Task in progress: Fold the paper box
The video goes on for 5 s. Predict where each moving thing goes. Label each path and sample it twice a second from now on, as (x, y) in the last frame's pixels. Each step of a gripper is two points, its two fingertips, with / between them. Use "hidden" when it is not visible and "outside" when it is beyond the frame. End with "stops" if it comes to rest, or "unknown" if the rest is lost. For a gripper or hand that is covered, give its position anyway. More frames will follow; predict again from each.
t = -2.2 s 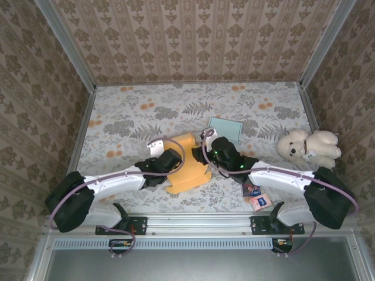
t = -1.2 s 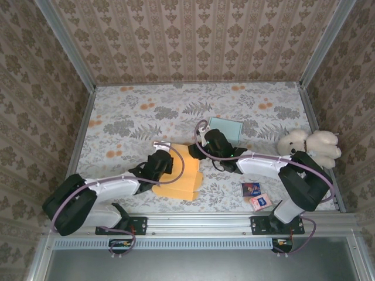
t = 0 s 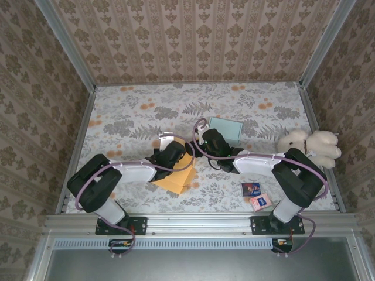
orange paper box: (175, 166) (178, 166) (178, 169) (178, 171) (179, 173) (183, 172) (190, 178) (187, 178) (178, 170) (179, 161) (180, 156)
robot's left gripper: (166, 146)/(167, 146) (169, 147)/(170, 147) (175, 151)/(176, 151) (178, 152)/(178, 152) (180, 152)/(180, 152) (187, 152)/(187, 152) (195, 159)/(195, 159) (199, 157)/(199, 157) (187, 156)/(187, 156) (189, 155)/(189, 155) (192, 152)/(192, 152)
robot's right gripper: (186, 144)/(194, 142) (189, 146)/(197, 143) (199, 131)/(207, 129) (190, 152)/(195, 149) (188, 153)/(192, 151) (193, 154)/(197, 152) (215, 142)/(222, 141) (247, 141)/(256, 140) (247, 143)/(255, 142) stops

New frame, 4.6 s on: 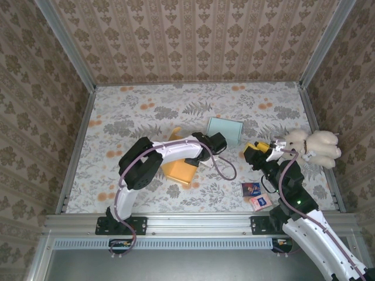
robot's left gripper: (190, 154)/(190, 154) (193, 150)/(192, 152) (195, 149)/(192, 155) (197, 142)/(192, 153) (198, 130)/(199, 142) (162, 131)/(177, 137) (145, 162)/(159, 163) (146, 180)/(157, 181) (156, 181)/(168, 180) (155, 178)/(167, 176) (151, 167)/(164, 163)
robot's right gripper: (247, 144)/(255, 143) (247, 144)/(255, 143) (247, 144)/(255, 143) (247, 144)/(255, 143) (247, 144)/(255, 143) (235, 147)/(245, 145) (207, 154)/(217, 150) (199, 150)/(207, 147) (194, 151)/(202, 149) (194, 159)/(201, 157) (195, 161)/(203, 160)

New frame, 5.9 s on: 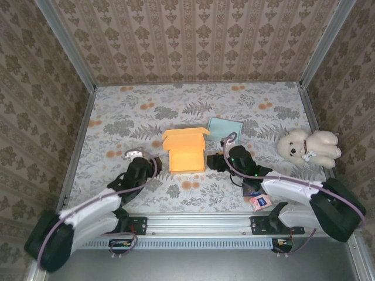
orange paper box: (186, 150) (186, 150) (186, 150) (186, 150) (189, 150) (194, 150) (197, 150) (197, 150) (197, 150) (198, 151) (198, 156)
robot's left gripper: (145, 163)/(157, 159) (133, 164)/(145, 160) (144, 157)/(156, 155) (139, 148)/(150, 145) (152, 145)/(162, 142) (160, 146)/(170, 144) (164, 155)/(174, 155) (152, 150)/(163, 149) (153, 145)/(164, 144) (155, 153)/(166, 152) (165, 159)/(174, 157)
robot's right gripper: (207, 156)/(216, 155) (217, 150)/(226, 148) (214, 150)/(223, 148) (212, 142)/(221, 141) (206, 143)/(214, 141) (204, 143)/(211, 141) (203, 155)/(210, 152) (210, 146)/(219, 143) (207, 119)/(217, 117) (198, 116)/(208, 114) (199, 132)/(208, 131)

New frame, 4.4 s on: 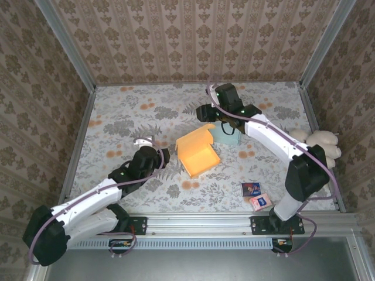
orange paper box: (197, 150) (198, 155) (198, 160) (198, 164) (197, 163) (195, 163) (194, 167) (190, 194) stops
robot's left gripper: (154, 152)/(165, 150) (163, 158)/(173, 156) (165, 159)/(174, 157) (167, 159)/(176, 157) (165, 160)/(174, 158) (161, 161)/(172, 158) (159, 162)/(170, 160) (166, 152)/(177, 149) (141, 147)/(151, 141) (136, 153)/(146, 148) (135, 153)/(145, 148)
robot's right gripper: (199, 112)/(209, 110) (197, 128)/(207, 126) (199, 142)/(208, 141) (198, 143)/(207, 143) (198, 144)/(207, 146) (196, 146)/(205, 148) (188, 135)/(197, 137) (177, 149)/(186, 149) (188, 160)/(196, 155) (178, 181)/(183, 176) (175, 176)/(181, 169)

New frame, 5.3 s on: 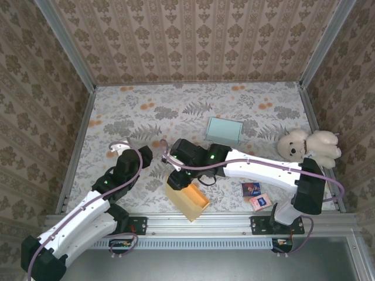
orange paper box: (188, 197) (196, 178) (203, 163) (209, 158) (211, 155) (211, 155) (211, 155) (213, 153) (206, 150) (199, 154) (192, 158)
robot's left gripper: (135, 153)/(145, 148) (134, 155)/(144, 150) (135, 156)/(145, 151) (140, 158)/(150, 154) (167, 161)/(177, 163) (183, 149)/(193, 153) (190, 146)/(192, 147) (193, 146)/(193, 146) (187, 140)/(187, 140) (176, 143)/(176, 143) (172, 149)/(172, 149)
robot's right gripper: (171, 183)/(176, 178) (175, 171)/(175, 171) (219, 146)/(219, 146) (218, 130)/(224, 138) (239, 128)/(243, 129) (237, 132)/(241, 132) (241, 129)/(246, 130) (240, 132)/(244, 133) (223, 135)/(226, 136) (210, 144)/(213, 145) (205, 149)/(207, 149)

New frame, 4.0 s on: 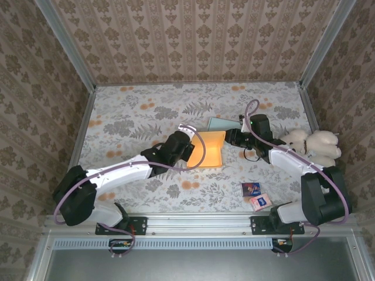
orange paper box: (206, 150) (199, 154) (192, 158) (185, 163) (186, 163) (187, 164) (189, 164) (191, 163) stops
robot's left gripper: (187, 140)/(187, 140) (176, 143)/(176, 143) (172, 149)/(172, 149) (168, 154)/(168, 154) (168, 157)/(168, 157) (166, 161)/(166, 161) (169, 169)/(169, 169) (172, 170)/(172, 170) (167, 171)/(175, 174) (157, 171)/(167, 174) (152, 167)/(165, 167)
robot's right gripper: (223, 135)/(226, 136) (210, 144)/(213, 145) (205, 149)/(207, 149) (201, 153)/(204, 153) (197, 163)/(200, 163) (202, 164)/(204, 164) (214, 164)/(217, 163) (202, 155)/(209, 155) (198, 161)/(205, 160) stops

